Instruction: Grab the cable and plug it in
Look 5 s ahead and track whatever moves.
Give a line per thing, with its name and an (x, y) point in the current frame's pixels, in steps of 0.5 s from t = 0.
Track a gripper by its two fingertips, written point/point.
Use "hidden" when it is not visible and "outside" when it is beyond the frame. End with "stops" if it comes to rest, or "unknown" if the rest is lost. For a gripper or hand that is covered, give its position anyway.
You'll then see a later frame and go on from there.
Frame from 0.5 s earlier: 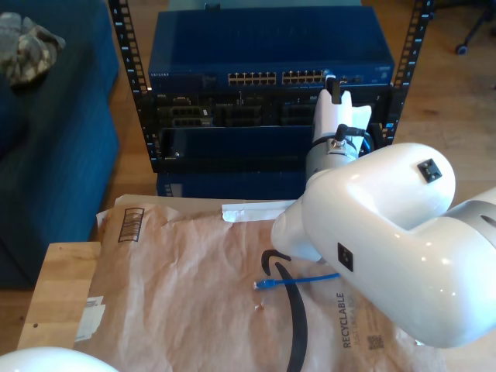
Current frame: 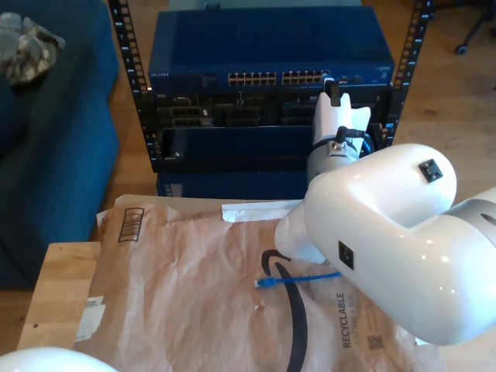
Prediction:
robot's right gripper: (330, 86)/(330, 90) (332, 85)/(331, 89) (334, 81)/(333, 85) (334, 80)/(333, 84) (334, 80)/(333, 85) (329, 82)/(328, 86) (328, 79)/(328, 83) (334, 85)/(331, 101) (339, 90)/(342, 122) (463, 109)/(485, 151) outside

